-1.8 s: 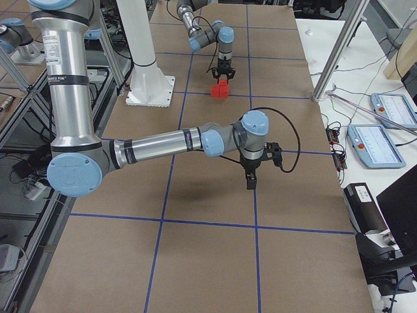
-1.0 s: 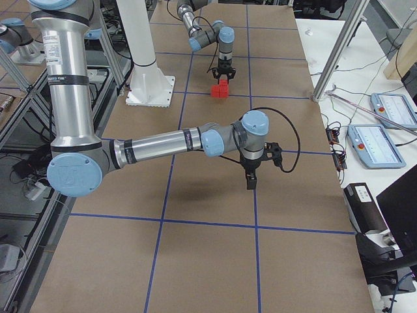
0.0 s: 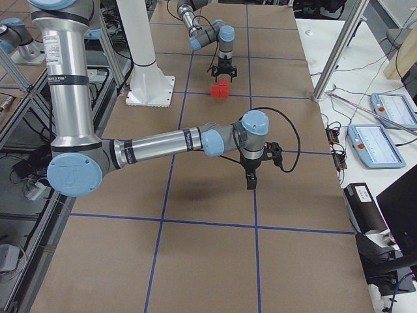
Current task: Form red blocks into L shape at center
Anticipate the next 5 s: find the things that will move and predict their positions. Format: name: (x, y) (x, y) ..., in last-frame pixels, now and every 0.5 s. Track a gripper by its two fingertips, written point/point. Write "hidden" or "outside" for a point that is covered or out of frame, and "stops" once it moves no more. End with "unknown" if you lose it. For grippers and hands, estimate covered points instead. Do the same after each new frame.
robot's left gripper: (231, 83)/(217, 83) (236, 76)/(221, 76) (258, 51)/(244, 55) (264, 24)/(253, 29) outside/(253, 2) outside outside outside stops
robot's right gripper: (247, 169)/(250, 188) (246, 170)/(249, 189) (242, 179)/(245, 199) (234, 192)/(238, 214) (227, 200)/(230, 223) stops

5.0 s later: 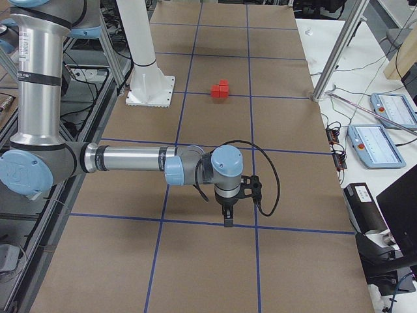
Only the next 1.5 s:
robot's right gripper: (226, 200)/(228, 223) (225, 200)/(227, 223) (222, 203)/(223, 226) (212, 208)/(212, 232)

